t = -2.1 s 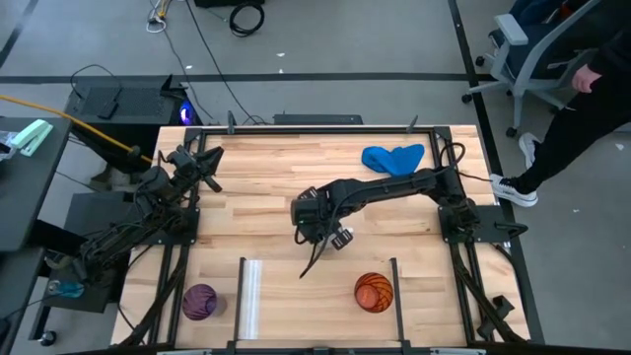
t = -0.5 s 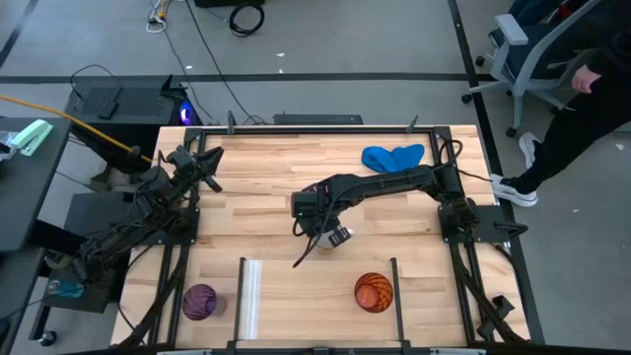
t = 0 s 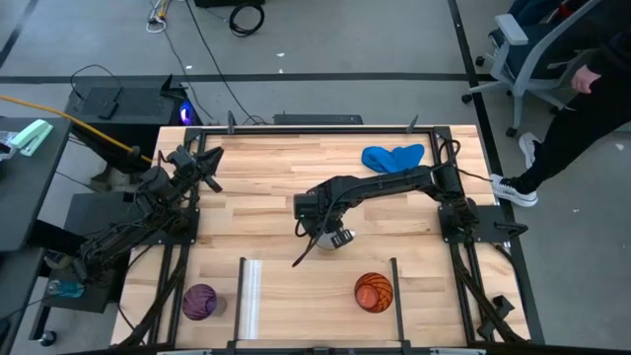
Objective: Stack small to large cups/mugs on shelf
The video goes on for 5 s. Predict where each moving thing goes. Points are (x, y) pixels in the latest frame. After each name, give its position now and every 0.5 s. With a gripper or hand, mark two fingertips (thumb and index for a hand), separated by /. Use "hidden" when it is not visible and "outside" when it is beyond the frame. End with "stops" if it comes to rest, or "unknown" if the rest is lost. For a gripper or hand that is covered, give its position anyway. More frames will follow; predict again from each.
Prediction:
yellow mug with white interior: (328, 232) (327, 231) (308, 204) (300, 165) (311, 205) (312, 262) (311, 275) (311, 284) (311, 272) (312, 267) (317, 273)
robot's right gripper: (326, 226)/(324, 222) (322, 224)/(322, 223) (309, 195)/(308, 194) (313, 153)/(314, 152) (326, 188)/(327, 187) (321, 242)/(322, 241) (318, 262)/(318, 261) (311, 267)/(311, 265) (309, 267)/(309, 265) (309, 232)/(309, 231) (314, 239)/(314, 238)

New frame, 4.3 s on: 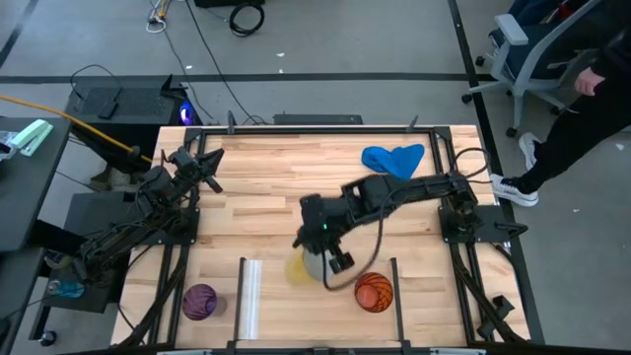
yellow mug with white interior: (311, 264) (315, 271) (320, 277) (322, 279) (325, 275) stops
human hand: (582, 93)/(593, 95) (582, 93)/(593, 95) (582, 93)/(593, 95) (582, 93)/(593, 95) (579, 93)/(589, 95) (573, 93)/(583, 95) (541, 83)/(548, 87) (519, 74)/(523, 80) (534, 74)/(539, 80) (549, 74)/(555, 80) (565, 74)/(572, 80)
robot's right gripper: (308, 248)/(307, 247) (312, 228)/(312, 227) (316, 256)/(316, 255) (319, 260)/(318, 259) (323, 256)/(322, 255) (325, 254)/(324, 253) (324, 256)/(323, 255) (319, 261)/(317, 257) (316, 261)/(314, 257) (316, 260)/(314, 256) (336, 218)/(335, 216)

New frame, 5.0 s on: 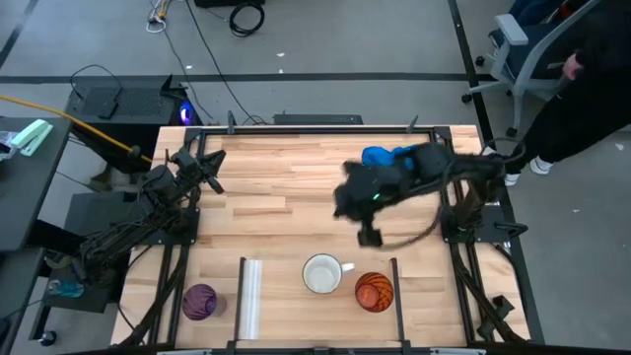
robot's right gripper: (336, 218)/(335, 216) (353, 225)/(353, 225) (345, 249)/(345, 249) (348, 256)/(348, 256) (348, 258)/(348, 258) (354, 266)/(354, 266) (351, 273)/(351, 273) (342, 276)/(342, 276) (341, 284)/(341, 284) (339, 293)/(339, 293) (345, 287)/(345, 287)

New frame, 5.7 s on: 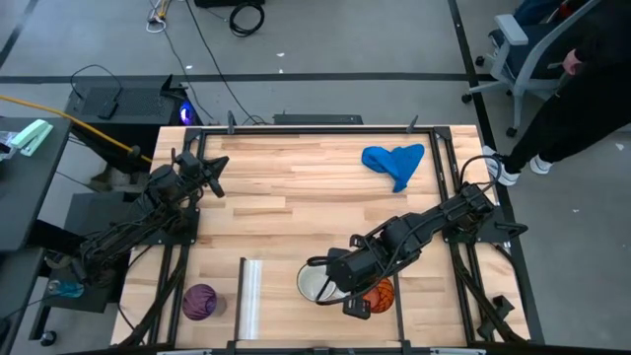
human hand: (565, 69)/(572, 75) (563, 68)/(570, 74) (564, 75)/(572, 81) (566, 79)/(575, 85) (568, 81)/(577, 87) (572, 89)/(581, 93) (577, 94)/(586, 98) stops
robot's left gripper: (228, 158)/(228, 158) (228, 158)/(229, 158) (228, 158)/(229, 159) (228, 158)/(229, 159) (224, 151)/(225, 153) (230, 170)/(230, 172) (219, 188)/(218, 190) (245, 208)/(245, 210) (270, 242)/(270, 243) (281, 270)/(281, 271) (292, 290)/(292, 291)
robot's right gripper: (345, 288)/(345, 288) (341, 297)/(341, 297) (340, 298)/(340, 298) (318, 269)/(317, 263) (332, 257)/(329, 247) (336, 247)/(333, 237) (338, 242)/(336, 235) (339, 251)/(338, 244) (342, 260)/(341, 253) (340, 278)/(340, 277) (343, 291)/(343, 291)

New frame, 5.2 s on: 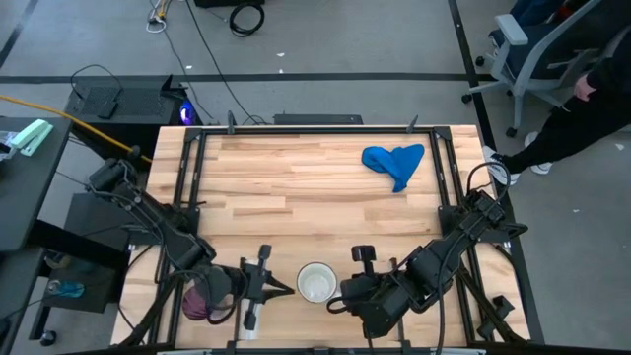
robot's left gripper: (294, 291)/(294, 292) (295, 288)/(295, 289) (296, 284)/(296, 285) (297, 283)/(297, 283) (299, 280)/(299, 280) (302, 275)/(302, 275) (303, 273)/(302, 274) (303, 273)/(302, 274) (300, 271)/(300, 273) (295, 257)/(295, 259) (294, 257)/(295, 258)
robot's right gripper: (344, 292)/(344, 292) (339, 287)/(339, 287) (344, 289)/(344, 289) (342, 298)/(342, 298) (338, 306)/(338, 306) (331, 306)/(331, 306) (326, 312)/(326, 312) (326, 313)/(326, 313) (336, 323)/(336, 322) (365, 288)/(365, 284) (378, 295)/(379, 292)

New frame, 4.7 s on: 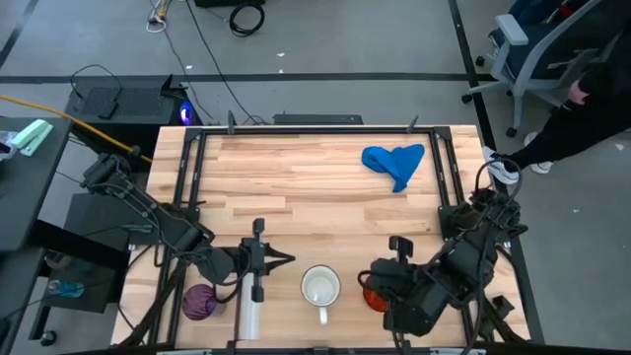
human hand: (572, 100)/(582, 105) (566, 99)/(576, 103) (560, 98)/(570, 101) (549, 95)/(558, 99) (538, 92)/(546, 97) (533, 96)/(541, 101) (534, 103)/(543, 108) (539, 107)/(548, 111) (551, 108)/(560, 112) (564, 107)/(574, 110) (570, 105)/(580, 108)
robot's left gripper: (295, 257)/(295, 258) (294, 257)/(294, 258) (295, 253)/(295, 254) (287, 223)/(287, 224) (287, 213)/(287, 214) (286, 214)/(287, 214) (286, 214)/(286, 214) (286, 213)/(286, 215) (286, 213)/(286, 215) (286, 213)/(286, 214) (267, 185)/(267, 186)
robot's right gripper: (371, 287)/(371, 284) (388, 304)/(388, 303) (395, 275)/(396, 274) (425, 242)/(425, 242) (412, 284)/(413, 282) (401, 296)/(402, 294) (393, 297)/(394, 296) (390, 295)/(391, 293) (409, 260)/(410, 259) (404, 193)/(405, 192) (403, 189)/(404, 188)

